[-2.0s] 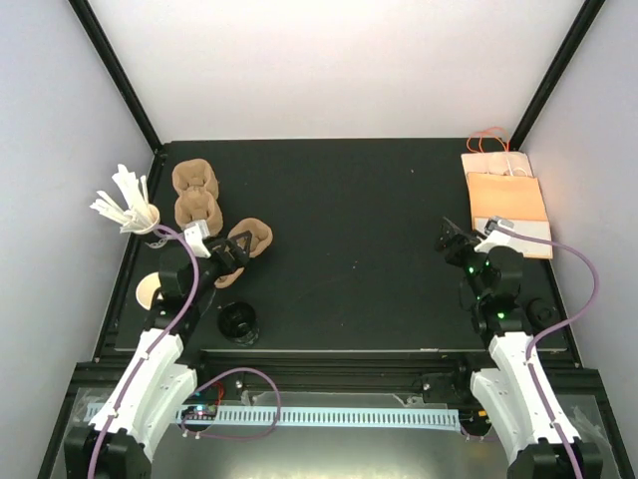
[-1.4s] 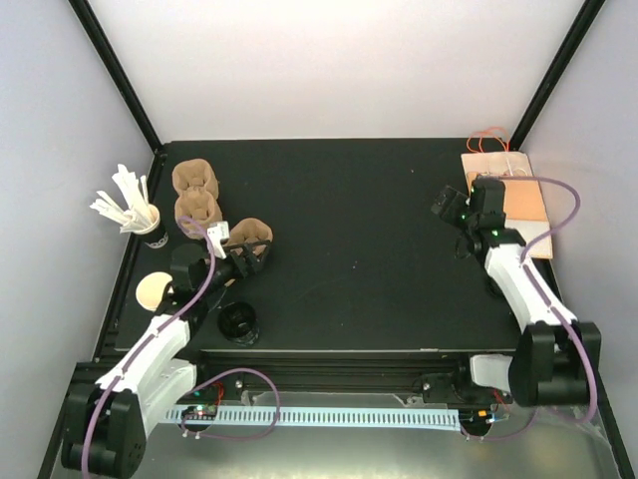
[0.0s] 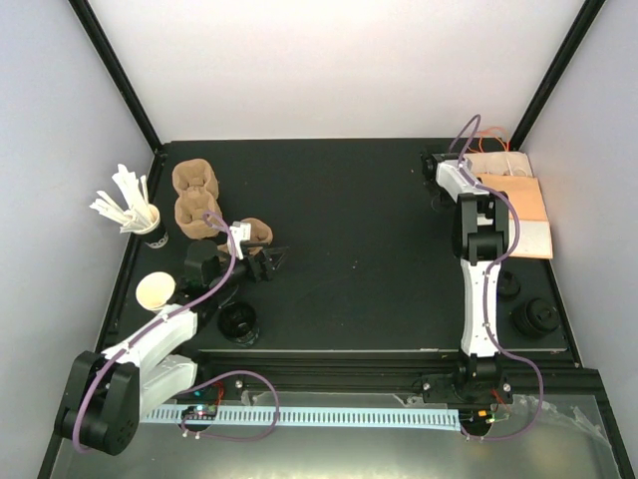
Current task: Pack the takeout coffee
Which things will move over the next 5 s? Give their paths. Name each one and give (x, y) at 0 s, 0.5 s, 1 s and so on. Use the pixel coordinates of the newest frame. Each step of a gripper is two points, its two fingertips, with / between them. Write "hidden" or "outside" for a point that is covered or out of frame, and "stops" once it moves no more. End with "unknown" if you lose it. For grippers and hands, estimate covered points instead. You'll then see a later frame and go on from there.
orange paper bag: (509, 215) (513, 214) (486, 176) (392, 173) (334, 199) (326, 215) (310, 222) (300, 229) (315, 238) (329, 247) (340, 253)
left gripper: (288, 247)/(280, 264) (289, 247)/(280, 264) (289, 247)/(280, 264) (288, 246)/(280, 263) (266, 215)/(283, 228) (282, 204)/(283, 211) (280, 185)/(283, 190) (283, 174)/(287, 178) (301, 188)/(304, 192) (319, 202)/(321, 206) (330, 212)/(331, 216)
right gripper: (466, 185)/(466, 197) (471, 188)/(471, 195) (460, 167)/(461, 172) (391, 177)/(388, 182) (365, 205)/(363, 209) (361, 225)/(360, 230) (364, 223)/(354, 235) (365, 219)/(349, 238) (361, 212)/(348, 230) (356, 205)/(348, 221) (359, 196)/(355, 209)

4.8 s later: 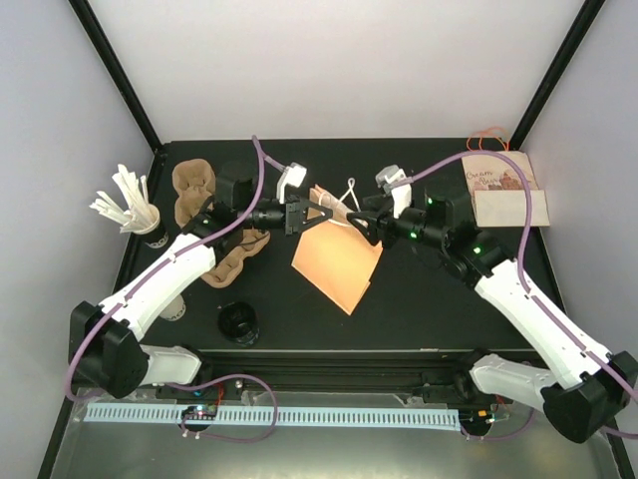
orange paper bag: (338, 252) (342, 254) (359, 247) (381, 235) (376, 226) (350, 250) (340, 258) (343, 246) (337, 213) (333, 217) (333, 237)
left gripper: (330, 211)/(331, 215) (330, 214)/(331, 218) (316, 213)/(317, 217) (295, 208)/(295, 214) (316, 204)/(313, 213) (321, 190)/(317, 201) (321, 197)/(320, 203) (310, 208)/(310, 214) (306, 184)/(305, 189) (331, 185)/(329, 190) (351, 204)/(347, 209)
right gripper: (354, 201)/(348, 217) (367, 190)/(364, 198) (382, 180)/(380, 185) (397, 169)/(396, 174) (375, 172)/(373, 176) (358, 189)/(356, 193) (349, 196)/(347, 200) (357, 190)/(355, 194) (379, 207)/(377, 212) (382, 239)/(381, 246) (378, 241)/(379, 255)

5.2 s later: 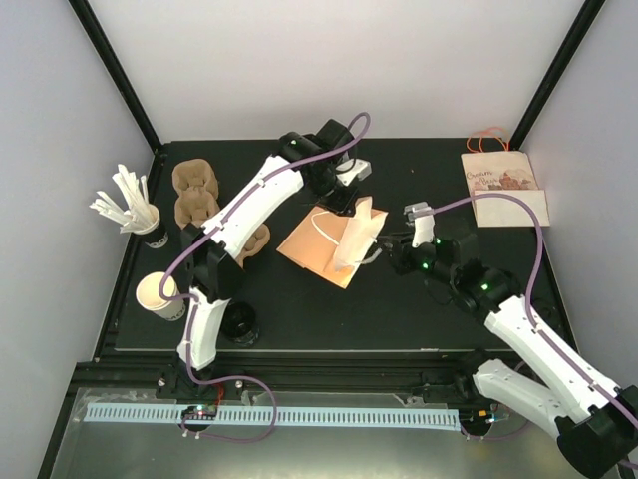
orange paper bag: (333, 242) (333, 247) (333, 239) (343, 229) (338, 237) (344, 233) (348, 231) (339, 228) (346, 229) (352, 226) (358, 220)
left gripper: (355, 211)/(351, 215) (357, 216)/(353, 220) (360, 208)/(356, 212) (359, 203)/(355, 207) (365, 207)/(362, 212) (370, 201)/(368, 206) (373, 200)/(371, 205) (367, 204)/(365, 208) (370, 204)/(368, 208) (373, 202)/(371, 206) (376, 201)/(374, 205)
right gripper: (378, 237)/(380, 253) (367, 232)/(366, 240) (365, 232)/(364, 239) (370, 227)/(369, 236) (362, 220)/(361, 230) (364, 230)/(362, 241) (363, 236)/(360, 247) (354, 238)/(352, 248) (351, 234)/(349, 244) (353, 232)/(351, 242) (357, 227)/(354, 237)

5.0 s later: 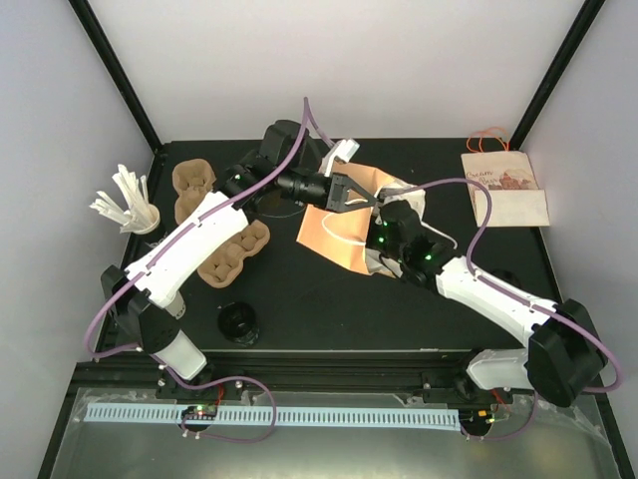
orange paper bag: (359, 220) (345, 218) (334, 219) (360, 210) (375, 208) (381, 208) (385, 210) (384, 216) (373, 224) (356, 234) (343, 237)
left gripper: (376, 201)/(374, 205) (373, 201)/(371, 205) (379, 204)/(377, 208) (379, 200)/(377, 204) (377, 196)/(375, 200) (369, 193)/(367, 198) (355, 190)/(354, 195) (355, 194)/(353, 199) (347, 202)/(345, 208) (335, 213)/(333, 218) (319, 218)/(317, 223)
right gripper: (357, 227)/(354, 237) (347, 226)/(345, 236) (340, 228)/(338, 238) (359, 219)/(355, 229) (371, 213)/(364, 222) (379, 211)/(370, 219) (385, 213)/(374, 221) (381, 218)/(370, 226) (370, 225)/(360, 233) (355, 232)/(344, 240) (341, 235)/(332, 243)

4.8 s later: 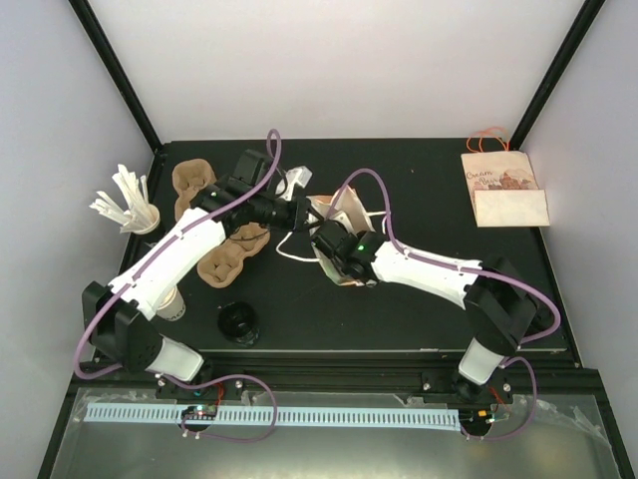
orange paper bag: (344, 237) (342, 237) (346, 253) (348, 256) (347, 256) (351, 252) stops
left gripper: (323, 219)/(321, 224) (312, 217)/(310, 222) (310, 226)/(308, 231) (310, 231)/(308, 236) (310, 232)/(308, 237) (309, 235)/(307, 240) (304, 236)/(302, 241) (291, 234)/(289, 239) (287, 231)/(286, 236) (286, 218)/(285, 223) (294, 229)/(293, 234)
right gripper: (344, 234)/(334, 242) (336, 237)/(327, 246) (321, 245)/(315, 253) (361, 240)/(364, 253) (362, 247)/(365, 262) (385, 247)/(386, 257) (395, 246)/(395, 252) (392, 246)/(391, 250) (396, 245)/(395, 249) (399, 237)/(398, 241) (398, 236)/(397, 239)

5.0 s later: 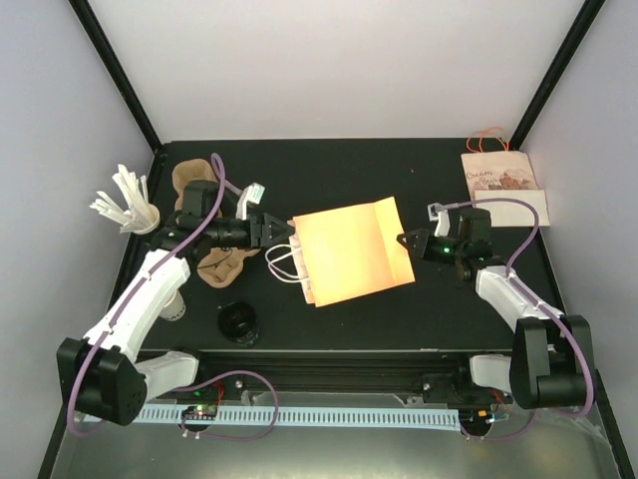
orange paper bag: (351, 251) (349, 251) (346, 251) (341, 259) (342, 262) (342, 264) (343, 264) (340, 260) (336, 260) stops
left gripper: (294, 229)/(293, 234) (301, 231)/(300, 236) (304, 233)/(303, 238) (305, 237)/(304, 241) (305, 239)/(304, 243) (305, 241)/(304, 244) (304, 240)/(303, 244) (299, 238)/(298, 242) stops
right gripper: (398, 236)/(397, 239) (395, 234)/(394, 238) (392, 233)/(391, 237) (385, 234)/(385, 239) (383, 219)/(384, 228) (381, 215)/(383, 226) (379, 221)/(379, 226) (383, 217)/(382, 221) (381, 229)/(380, 234) (381, 248)/(381, 254) (387, 267)/(387, 272)

